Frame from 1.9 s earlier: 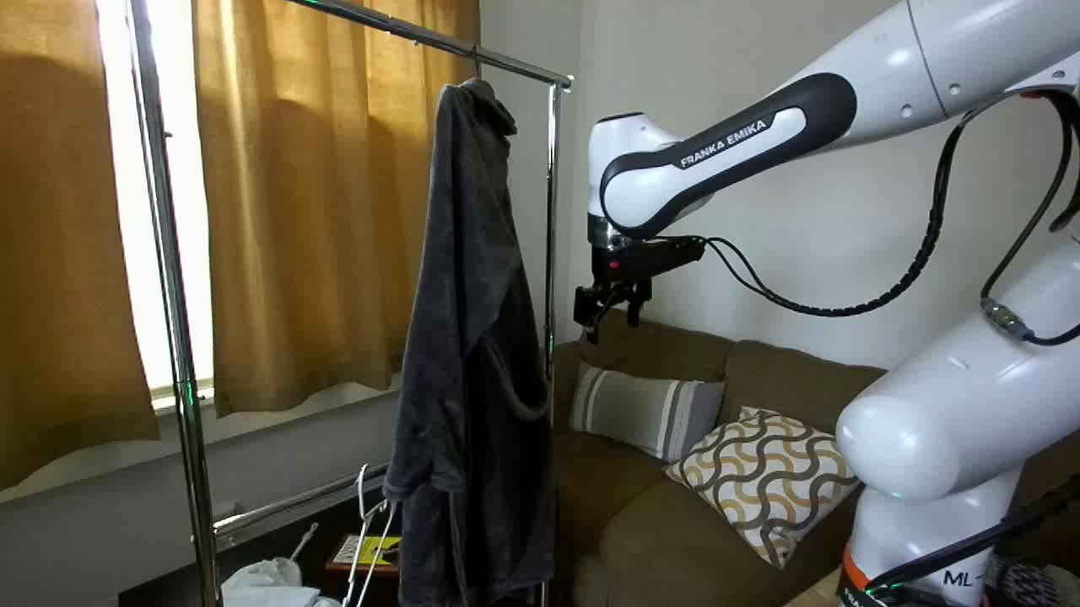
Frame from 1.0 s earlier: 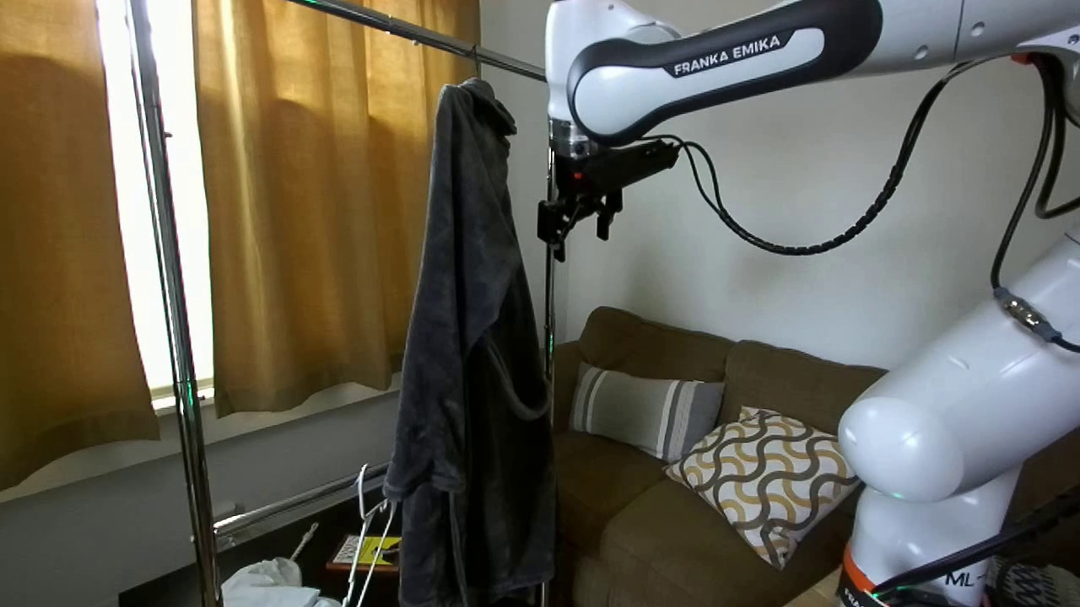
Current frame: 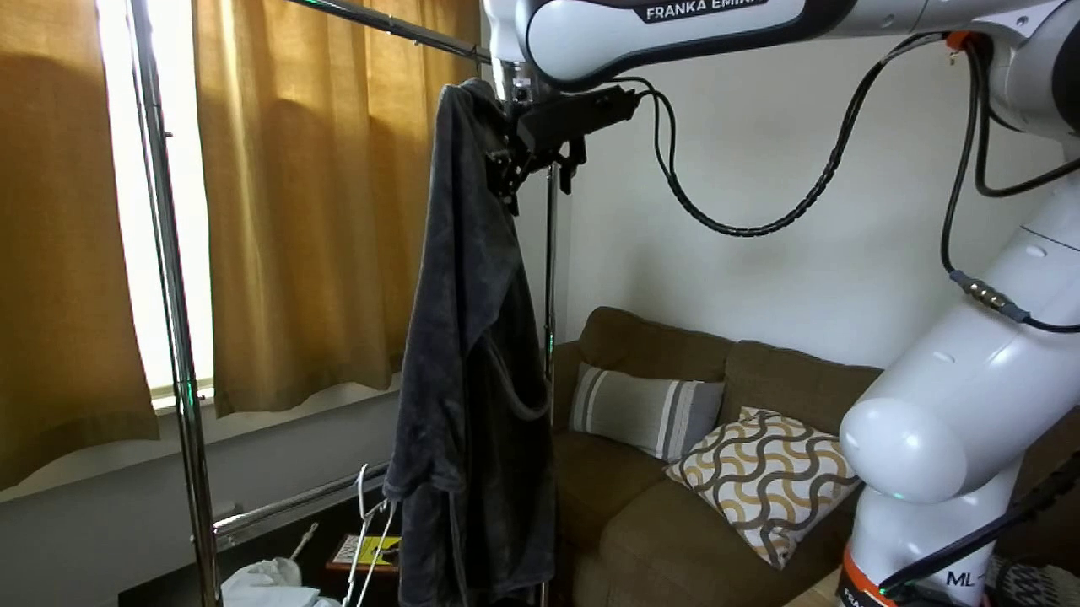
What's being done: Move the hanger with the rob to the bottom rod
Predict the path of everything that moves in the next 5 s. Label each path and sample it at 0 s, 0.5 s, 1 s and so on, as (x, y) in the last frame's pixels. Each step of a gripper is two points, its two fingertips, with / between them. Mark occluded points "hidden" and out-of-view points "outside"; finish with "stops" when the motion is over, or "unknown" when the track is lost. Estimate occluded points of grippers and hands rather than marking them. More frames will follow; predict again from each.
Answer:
dark gray robe on hanger: (476, 357) (476, 357) (476, 357) (476, 357) (476, 357) (488, 356) (500, 355) (511, 354) (520, 357) (520, 350) (525, 343)
gripper: (563, 189)/(516, 210) (514, 109)/(458, 117) (485, 101)/(427, 106) (482, 96)/(425, 96) (482, 101)/(443, 102) (483, 105)/(475, 105) (511, 107)/(486, 109) (515, 124)/(510, 124) (518, 121)/(514, 121) (516, 103)/(512, 103) (519, 84)/(516, 83)

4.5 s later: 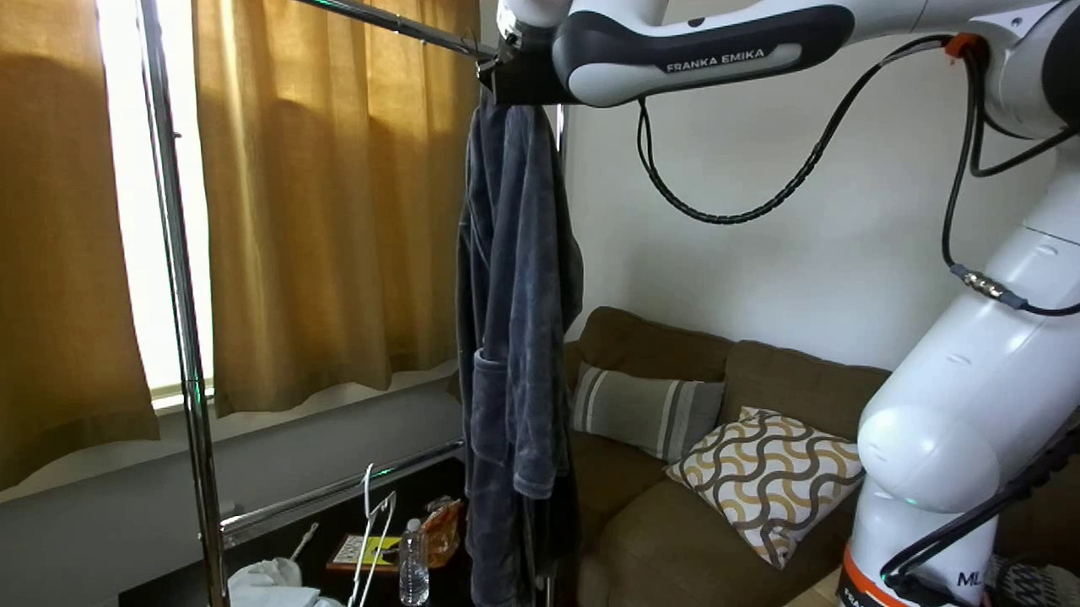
dark gray robe on hanger: (520, 349) (526, 342) (532, 336) (541, 338) (562, 376) (583, 414) (598, 447) (592, 467) (586, 488) (568, 501) (557, 507)
gripper: (516, 101)/(512, 101) (520, 83)/(516, 83) (529, 68)/(525, 68) (555, 90)/(551, 90) (568, 148)/(564, 148) (591, 220)/(587, 220) (597, 273)/(593, 273) (600, 292)/(595, 293) (591, 375)/(588, 376) (559, 408)/(555, 408) (550, 420)/(547, 421)

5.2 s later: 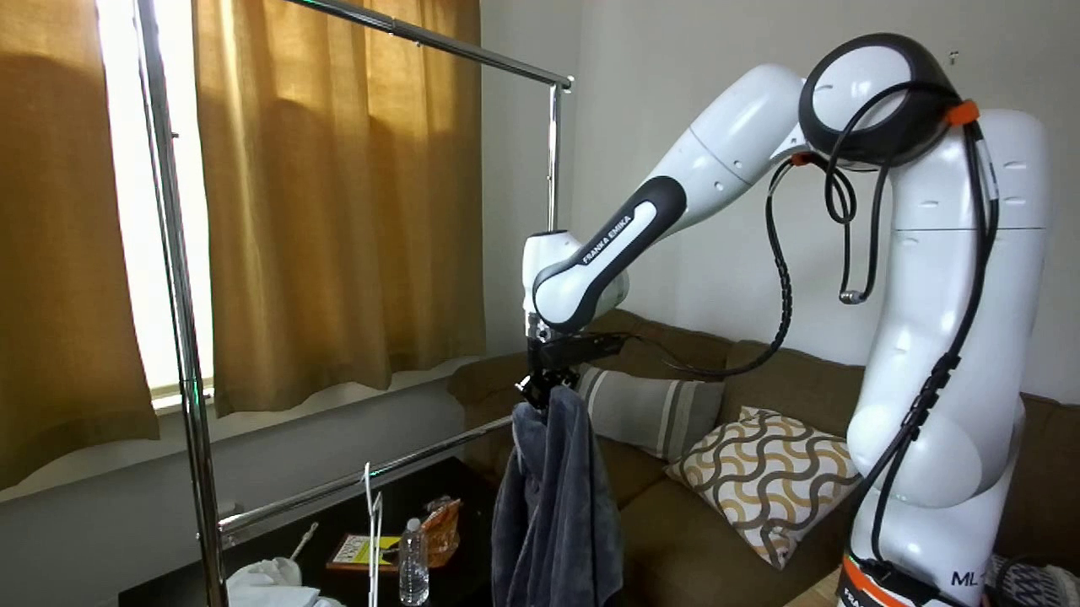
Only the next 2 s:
dark gray robe on hanger: (557, 509) (555, 513) (553, 516) (537, 525) (513, 538)
gripper: (550, 423)/(547, 424) (550, 434)/(547, 435) (548, 445)/(545, 446) (552, 444)/(543, 447) (565, 417)/(533, 424)

